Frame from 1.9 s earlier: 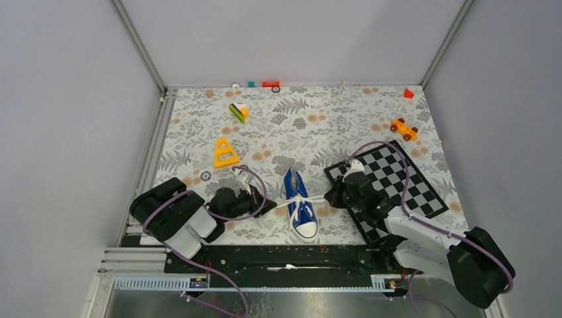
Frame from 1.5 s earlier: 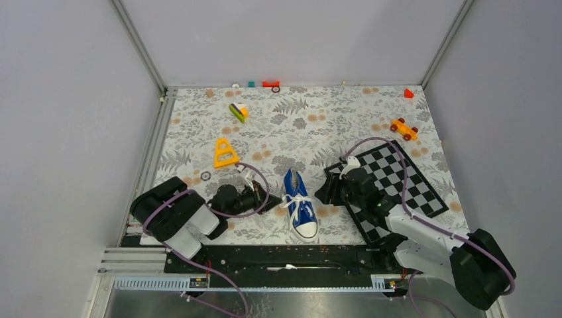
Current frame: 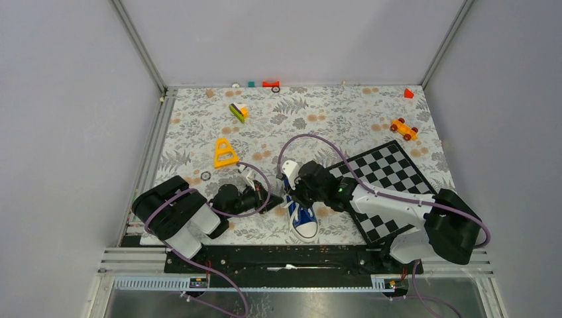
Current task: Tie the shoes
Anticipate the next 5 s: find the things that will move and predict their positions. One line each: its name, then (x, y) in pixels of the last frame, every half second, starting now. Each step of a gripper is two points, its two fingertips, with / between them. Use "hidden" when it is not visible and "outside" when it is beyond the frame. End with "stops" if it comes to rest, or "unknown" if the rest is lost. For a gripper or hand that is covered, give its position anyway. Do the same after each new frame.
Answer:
robot's right gripper: (293, 199)/(294, 196) (291, 197)/(294, 193) (293, 197)/(295, 193) (291, 193)/(291, 193) (285, 196)/(285, 196) (279, 200)/(279, 200) (274, 206)/(274, 206) (270, 212)/(275, 203) (307, 187)/(320, 183) (305, 186)/(310, 189) (305, 188)/(310, 190)

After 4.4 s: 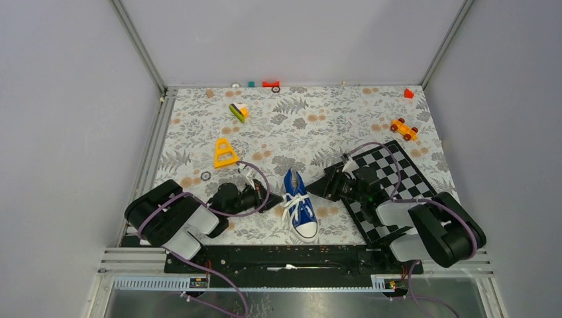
robot's left gripper: (283, 198)/(283, 198) (283, 198)/(283, 198) (283, 198)/(283, 198) (283, 198)/(283, 198) (283, 198)/(283, 198) (277, 196)/(277, 196) (272, 195)/(272, 195) (268, 195)/(268, 195) (264, 197)/(264, 197) (267, 198)/(267, 198) (277, 195)/(292, 206)
robot's right gripper: (305, 187)/(311, 190) (305, 187)/(309, 190) (306, 192)/(309, 194) (306, 192)/(308, 193) (307, 193)/(307, 193) (310, 193)/(310, 193) (317, 189)/(317, 189) (323, 189)/(323, 189) stops

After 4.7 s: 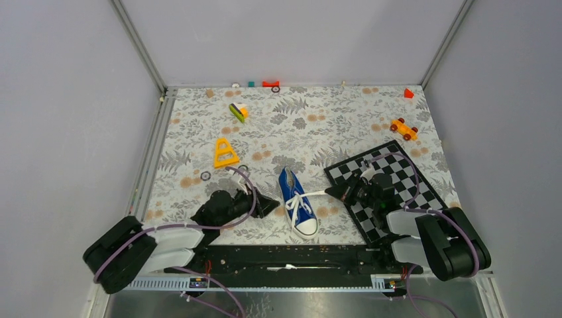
robot's left gripper: (272, 199)/(279, 202) (275, 198)/(293, 209) (279, 198)/(293, 205) (287, 200)/(287, 200) (276, 201)/(276, 201) (278, 203)/(278, 203) (279, 201)/(279, 201) (282, 202)/(282, 202) stops
robot's right gripper: (326, 189)/(326, 189) (326, 189)/(326, 189) (326, 190)/(326, 190) (326, 190)/(326, 190) (326, 192)/(326, 192) (324, 189)/(327, 191) (306, 196)/(312, 190) (297, 210)/(302, 200) (293, 204)/(297, 192) (292, 197)/(292, 195) (291, 194)/(291, 194)

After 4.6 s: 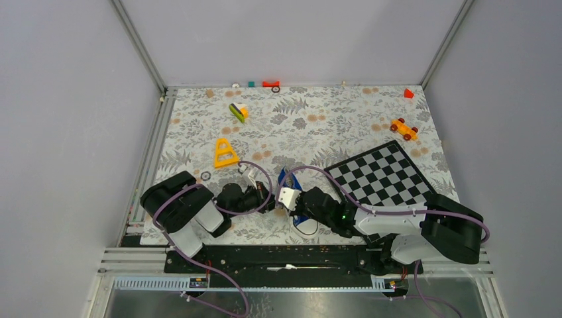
robot's right gripper: (292, 196)/(292, 196) (291, 193)/(291, 193) (292, 192)/(292, 192) (289, 191)/(289, 191) (288, 188)/(288, 188) (288, 192)/(295, 181) (316, 183)/(325, 182) (304, 194)/(310, 195) (305, 193)/(305, 193) (308, 189)/(308, 189) (314, 192)/(314, 192)

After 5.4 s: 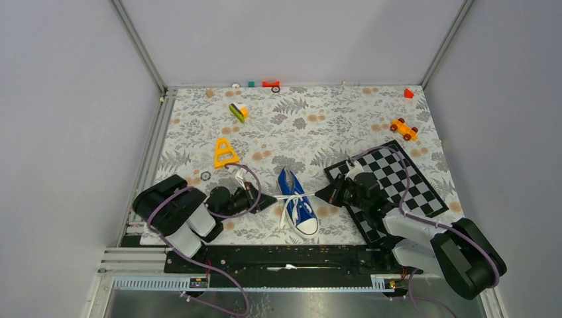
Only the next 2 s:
blue sneaker with white laces: (297, 205) (291, 198) stops
robot's left gripper: (276, 198)/(276, 198) (268, 194)/(268, 194) (268, 201)/(268, 201) (256, 189)/(272, 191) (229, 186)/(248, 182)
robot's right gripper: (316, 192)/(316, 192) (320, 186)/(320, 186) (324, 185)/(324, 185) (318, 181)/(331, 182) (359, 168)/(385, 174)

